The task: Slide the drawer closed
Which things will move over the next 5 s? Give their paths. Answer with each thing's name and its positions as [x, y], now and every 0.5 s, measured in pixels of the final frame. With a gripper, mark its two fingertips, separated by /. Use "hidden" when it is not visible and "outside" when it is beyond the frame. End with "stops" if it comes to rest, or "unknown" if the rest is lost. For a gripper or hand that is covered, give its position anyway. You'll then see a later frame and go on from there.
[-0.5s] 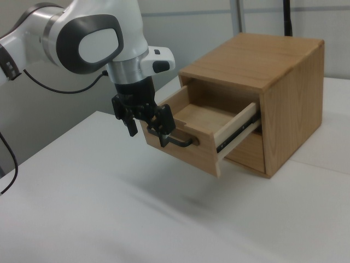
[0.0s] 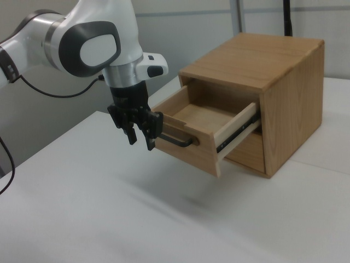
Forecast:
wooden drawer with black handle: [199, 128] [199, 128] [199, 128] [199, 128] [208, 122] [214, 117] [220, 112] [221, 110] [222, 108] stops
gripper: [153, 148]/[135, 143] [147, 153]/[146, 152] [157, 159]/[157, 159] [168, 155]/[167, 155] [185, 142]/[185, 142] [195, 130]/[195, 130] [207, 121]/[206, 121] [214, 113]/[214, 113] [217, 110]/[217, 110] [215, 128]/[214, 128] [189, 140]/[188, 140]

